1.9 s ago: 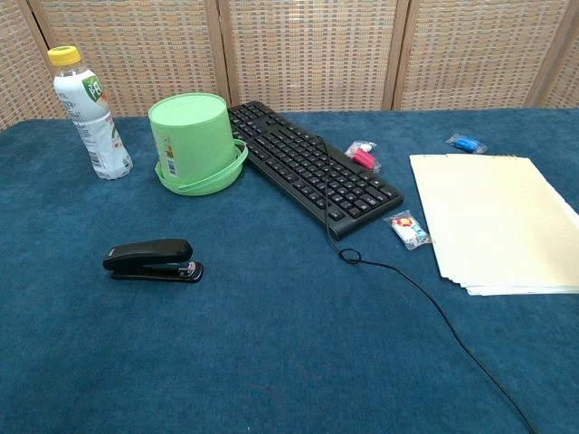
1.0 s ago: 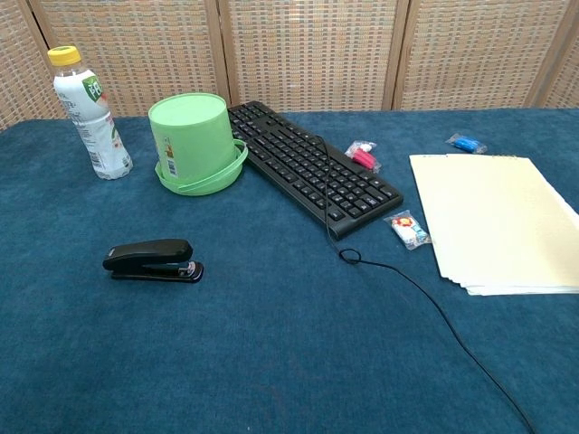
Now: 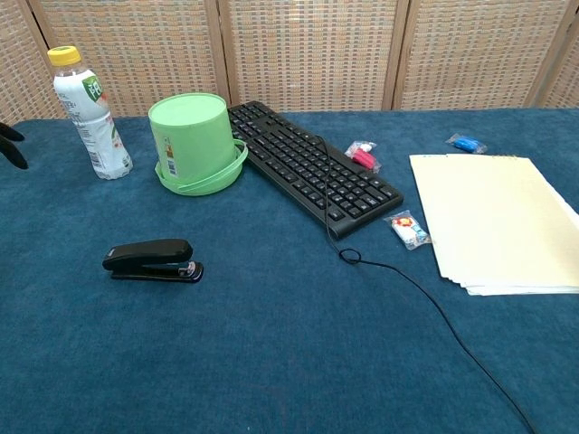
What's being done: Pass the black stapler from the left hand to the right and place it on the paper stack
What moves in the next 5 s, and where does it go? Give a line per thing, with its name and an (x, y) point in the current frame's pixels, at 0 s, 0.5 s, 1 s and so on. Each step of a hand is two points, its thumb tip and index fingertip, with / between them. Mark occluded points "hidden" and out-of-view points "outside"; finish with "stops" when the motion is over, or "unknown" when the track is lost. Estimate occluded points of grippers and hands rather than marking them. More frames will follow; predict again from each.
black stapler: (154, 260) (154, 260) (154, 260) (157, 260) (201, 212) (289, 170) (366, 198) (379, 240) (377, 253) stops
left robot hand: (0, 212)/(25, 167) (93, 252)/(116, 204) (138, 270)/(155, 229) (174, 269)/(182, 246) (223, 215)/(231, 188) (313, 177)/(320, 147) (391, 209)/(397, 181) (402, 251)/(411, 228) (395, 251)/(429, 192) (347, 180)/(383, 100) (144, 128)/(173, 34)

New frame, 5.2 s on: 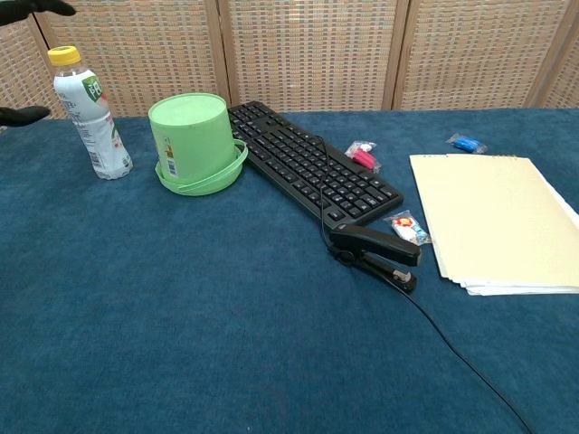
black stapler: (375, 254) (375, 254) (375, 254) (375, 254) (375, 254) (375, 254) (377, 252) (379, 244) (403, 225) (434, 203) (476, 181)
right robot hand: outside outside (492, 212)/(468, 137) (379, 223)/(367, 165) (366, 241)/(359, 187) (378, 256)/(372, 206) (388, 263)/(387, 222) (394, 256)/(402, 224) (409, 235)/(423, 203) (437, 210)/(457, 180) (479, 186)/(501, 158)

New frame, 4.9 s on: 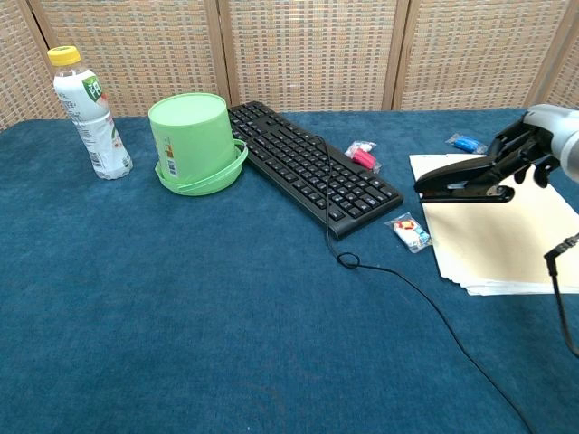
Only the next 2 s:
black stapler: (465, 182) (501, 184) (506, 197) (507, 217) (507, 222)
right robot hand: (468, 188)/(489, 159) (504, 189)/(527, 161) (515, 205)/(538, 178) (525, 226)/(536, 193) (552, 209)/(564, 148)

